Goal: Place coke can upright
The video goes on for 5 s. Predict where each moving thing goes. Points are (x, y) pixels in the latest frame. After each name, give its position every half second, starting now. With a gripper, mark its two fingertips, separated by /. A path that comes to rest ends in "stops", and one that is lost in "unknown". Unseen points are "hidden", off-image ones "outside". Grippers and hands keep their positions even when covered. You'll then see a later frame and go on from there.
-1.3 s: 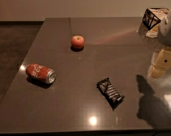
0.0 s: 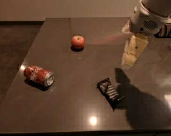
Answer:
robot gripper: (126, 67)/(123, 31) (105, 63)/(106, 29) (87, 61)/(91, 29) (71, 62)/(78, 29) (56, 64)/(67, 31) (44, 67)/(59, 35) (36, 73)/(57, 43) (28, 80)/(51, 49) (28, 82)/(48, 55) (30, 82)/(45, 60) (33, 82)/(42, 66)

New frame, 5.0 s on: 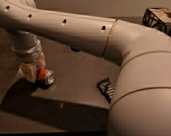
red Coca-Cola can: (40, 75) (43, 68) (45, 60) (47, 53) (48, 50) (49, 52) (50, 55) (51, 59) (53, 63) (55, 65) (56, 67)
robot gripper: (33, 82)/(42, 66) (37, 73)/(45, 60) (39, 64)/(46, 52) (39, 56)/(47, 46) (41, 53)/(47, 42) (43, 55)/(48, 44) (44, 58)/(49, 46) (45, 62)/(50, 50) (48, 67)/(52, 54) (49, 70)/(53, 57) (49, 71)/(54, 57)

